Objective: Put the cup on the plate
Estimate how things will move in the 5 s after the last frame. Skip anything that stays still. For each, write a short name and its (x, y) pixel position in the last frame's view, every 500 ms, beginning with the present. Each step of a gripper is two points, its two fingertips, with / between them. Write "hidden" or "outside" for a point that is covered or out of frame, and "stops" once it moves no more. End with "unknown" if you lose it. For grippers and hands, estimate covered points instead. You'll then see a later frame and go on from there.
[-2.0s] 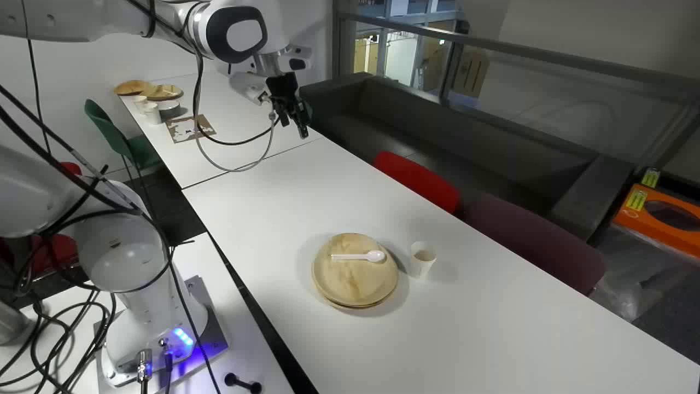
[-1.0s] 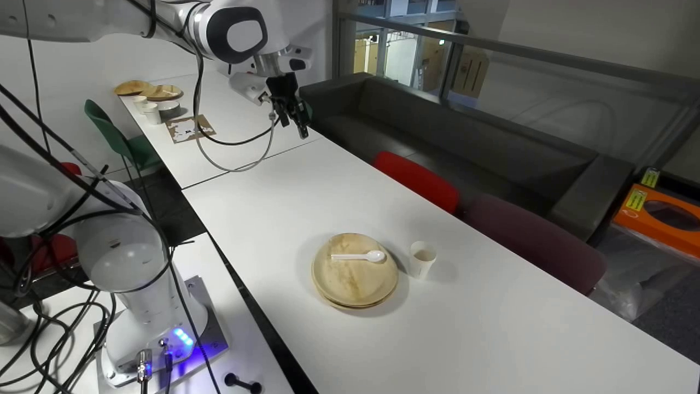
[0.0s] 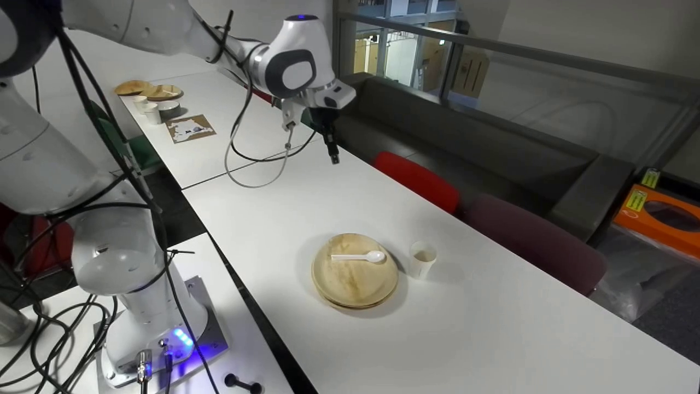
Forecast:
gripper: (339, 164)/(335, 147) (383, 197)/(388, 177) (390, 206)/(400, 187) (395, 206)/(406, 187) (398, 230)/(416, 213) (405, 244)/(425, 230) (409, 247)/(430, 235) (408, 252)/(428, 241) (409, 250)/(429, 239) (408, 258)/(427, 246) (407, 262)/(427, 250)

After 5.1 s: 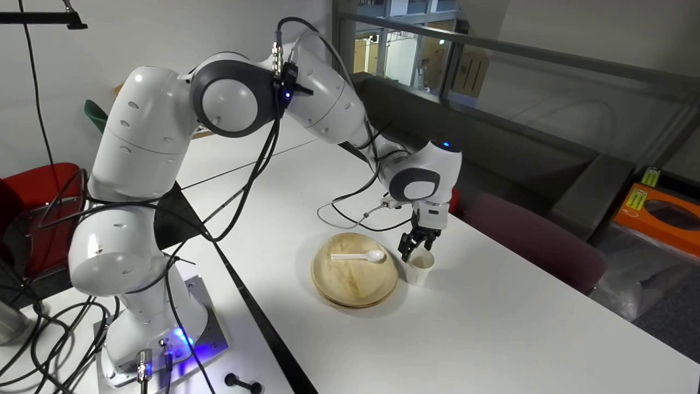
white paper cup: (419, 267) (419, 267) (419, 267) (419, 267) (420, 269) (424, 269) (419, 249) (407, 221) (377, 228) (366, 238) (355, 247)
gripper: (407, 262)/(427, 250) (401, 261)/(421, 247) (395, 269)/(416, 255) (398, 271)/(418, 258) (402, 279)/(421, 265) (413, 273)/(421, 266) (425, 238)/(425, 237) (399, 223)/(400, 222) (370, 228)/(371, 227) (355, 237)/(356, 236) (349, 247)/(350, 246)

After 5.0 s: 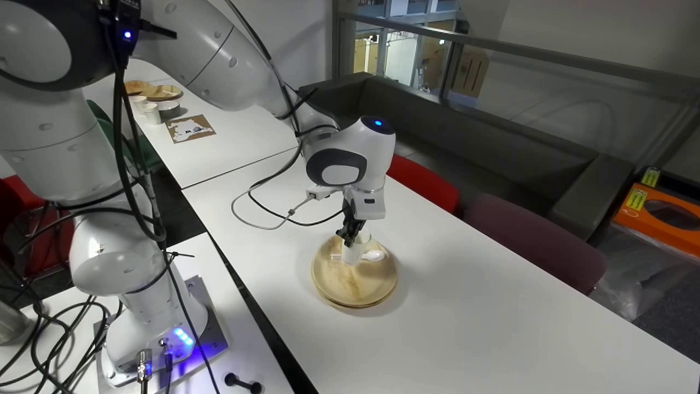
white paper cup: (355, 247) (355, 254) (362, 257) (370, 259) stops
gripper: (349, 247)/(350, 246) (350, 253)/(350, 252) (356, 257)/(357, 256) (365, 259)/(365, 258) (366, 260)/(367, 260) (365, 262)/(368, 259) (361, 265)/(373, 253) (364, 257)/(378, 238) (369, 218)/(376, 193) (345, 183)/(341, 160) (329, 181)/(315, 163)

